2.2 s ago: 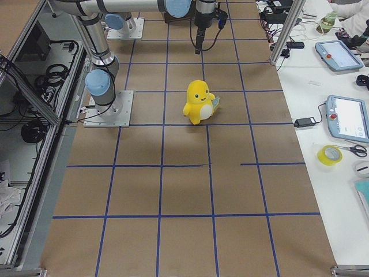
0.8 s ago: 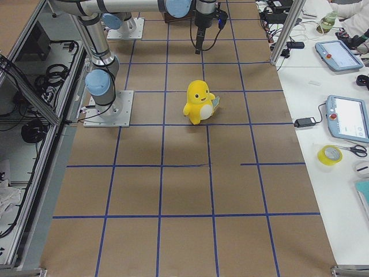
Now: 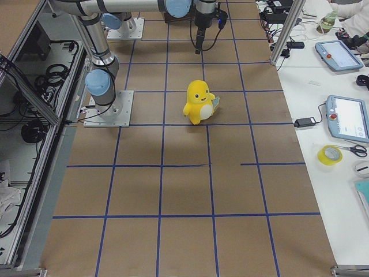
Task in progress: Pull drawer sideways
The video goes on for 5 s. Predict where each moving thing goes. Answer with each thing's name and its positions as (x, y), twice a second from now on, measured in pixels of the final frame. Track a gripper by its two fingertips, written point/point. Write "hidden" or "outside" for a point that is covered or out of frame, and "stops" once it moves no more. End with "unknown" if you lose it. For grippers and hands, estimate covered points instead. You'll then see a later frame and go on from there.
robot's left gripper: outside/(186, 9) outside/(187, 6) outside/(189, 7) outside/(190, 5) outside/(190, 4) stops

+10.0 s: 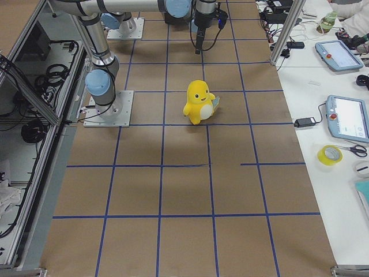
robot's left gripper: (195, 3)/(194, 7) (195, 4)/(194, 7) (196, 5)/(194, 8) (196, 5)/(195, 8) (197, 5)/(195, 8) (197, 5)/(195, 9) (197, 4)/(196, 8) outside/(197, 11) outside/(197, 8) outside/(194, 1) outside

